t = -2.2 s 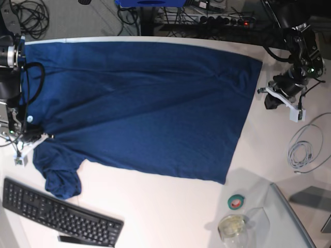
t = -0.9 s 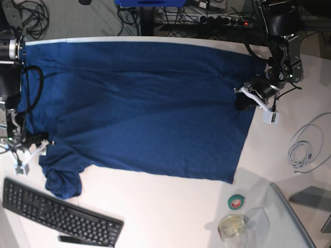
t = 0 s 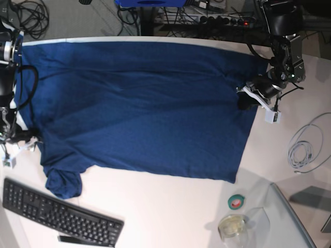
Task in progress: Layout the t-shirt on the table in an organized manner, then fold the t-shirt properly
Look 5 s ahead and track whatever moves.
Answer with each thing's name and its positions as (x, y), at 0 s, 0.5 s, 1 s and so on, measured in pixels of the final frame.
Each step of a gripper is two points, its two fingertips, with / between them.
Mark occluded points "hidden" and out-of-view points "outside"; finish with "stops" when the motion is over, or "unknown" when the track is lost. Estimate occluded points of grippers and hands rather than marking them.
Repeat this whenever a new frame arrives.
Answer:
robot's left gripper: (241, 106)/(241, 106) (241, 106)/(241, 106) (241, 106)/(241, 106) (241, 106)/(241, 106) (241, 106)/(241, 106) (241, 107)/(241, 107) (246, 109)/(246, 109) (267, 147)/(249, 151) (246, 142)/(231, 146) (237, 138)/(236, 138) (246, 142)/(245, 142)
robot's right gripper: (33, 149)/(19, 145) (38, 141)/(27, 138) (32, 140)/(31, 140) (34, 129)/(33, 129) (40, 135)/(27, 133) (46, 139)/(34, 134) (39, 140)/(38, 140) (38, 143)/(37, 143) (37, 140)/(37, 140) stops

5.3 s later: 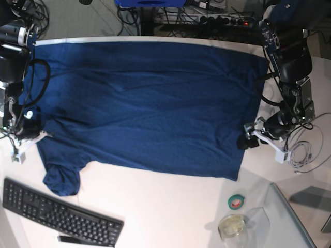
robot's left gripper: (261, 142)/(240, 146) (255, 138)/(240, 144) (250, 137)/(250, 137) (261, 123)/(260, 123) (272, 121)/(258, 123) (262, 155)/(245, 159) (253, 149)/(237, 156) (242, 147)/(242, 148) (243, 184)/(242, 184) (245, 190)/(244, 190) (251, 176)/(250, 176)
robot's right gripper: (37, 140)/(37, 140) (37, 140)/(36, 140) (37, 140)/(36, 140) (37, 140)/(36, 140) (38, 140)/(37, 140) (38, 140)/(37, 140) (37, 140)/(36, 140) (37, 140)/(36, 140) (34, 149)/(34, 148) (33, 157)/(32, 157) (34, 150)/(33, 150)

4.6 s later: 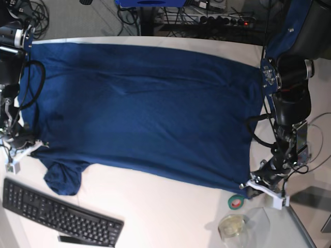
dark blue t-shirt: (141, 112) (140, 108) (138, 105) (137, 100) (136, 96) (136, 92) (136, 90) stops
robot's left gripper: (249, 193)/(249, 194) (252, 175)/(252, 175) (254, 163)/(253, 163) (262, 151)/(261, 151) (266, 144)/(265, 145) (262, 132)/(261, 133) (260, 117)/(259, 117) (259, 115)/(259, 115) (254, 113)/(253, 113) (292, 132)/(271, 133) (239, 120)/(239, 120)
robot's right gripper: (33, 157)/(32, 157) (34, 146)/(34, 146) (33, 141)/(32, 141) (33, 132)/(32, 132) (33, 121)/(33, 121) (27, 109)/(27, 109) (30, 103)/(29, 103) (31, 98)/(31, 98) (38, 95)/(29, 95) (18, 103)/(9, 102) (28, 101)/(27, 101)

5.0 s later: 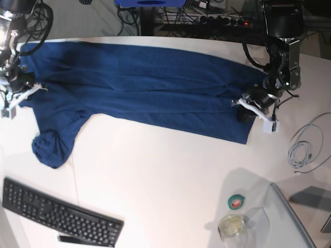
robot's left gripper: (239, 120)/(239, 120) (246, 107)/(246, 107) (261, 117)/(261, 117) (278, 109)/(277, 109) (279, 108)/(279, 108) (279, 103)/(279, 103) (302, 105)/(302, 105) (306, 91)/(306, 91) stops
robot's right gripper: (28, 101)/(27, 101) (29, 126)/(28, 126) (59, 157)/(46, 157) (66, 160)/(54, 160) (60, 160)/(60, 160) (59, 167)/(59, 167) (83, 132)/(82, 132) (91, 121)/(84, 121) (97, 100)/(80, 101) (90, 99)/(87, 99) (79, 121)/(78, 121)

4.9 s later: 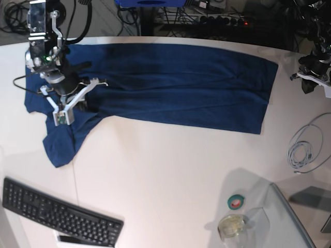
dark blue t-shirt: (141, 88) (141, 88) (142, 87) (144, 87) (146, 86) (148, 85) stops
robot's left gripper: (305, 91)/(305, 91) (306, 92)/(306, 92) (305, 92)/(305, 92) (300, 94)/(300, 94) (295, 83)/(295, 84) (284, 83)/(284, 83) (285, 79)/(285, 79) (285, 79)/(284, 79) (285, 79)/(285, 79) (285, 78)/(285, 78) (311, 68)/(311, 68)
robot's right gripper: (85, 111)/(84, 111) (15, 150)/(15, 150) (53, 95)/(52, 96) (139, 71)/(138, 72) (205, 71)/(204, 72) (241, 80)/(241, 82) (258, 94)/(258, 95) (271, 73)/(271, 74) (282, 61)/(282, 62) (275, 73)/(275, 74) (272, 82)/(272, 83)

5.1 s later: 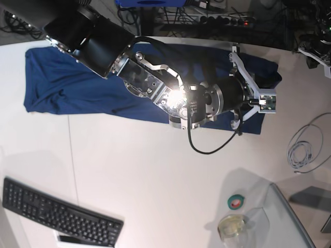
robot's left gripper: (310, 66)/(310, 66) (310, 67)/(310, 67) (310, 68)/(310, 68) (288, 81)/(288, 81) (289, 102)/(268, 107) (273, 100)/(256, 104) (263, 98)/(262, 98) (287, 115)/(285, 115) (241, 98)/(239, 97) (187, 96)/(185, 95) (175, 97)/(173, 96)
robot's right gripper: (273, 85)/(273, 86) (272, 104)/(272, 105) (281, 88)/(274, 123) (183, 129)/(183, 129) (133, 103)/(131, 105) (134, 103)/(131, 105) (114, 110)/(111, 112) (95, 105)/(92, 106) (94, 105)/(91, 106) (84, 107)/(81, 108) (84, 107)/(80, 108)

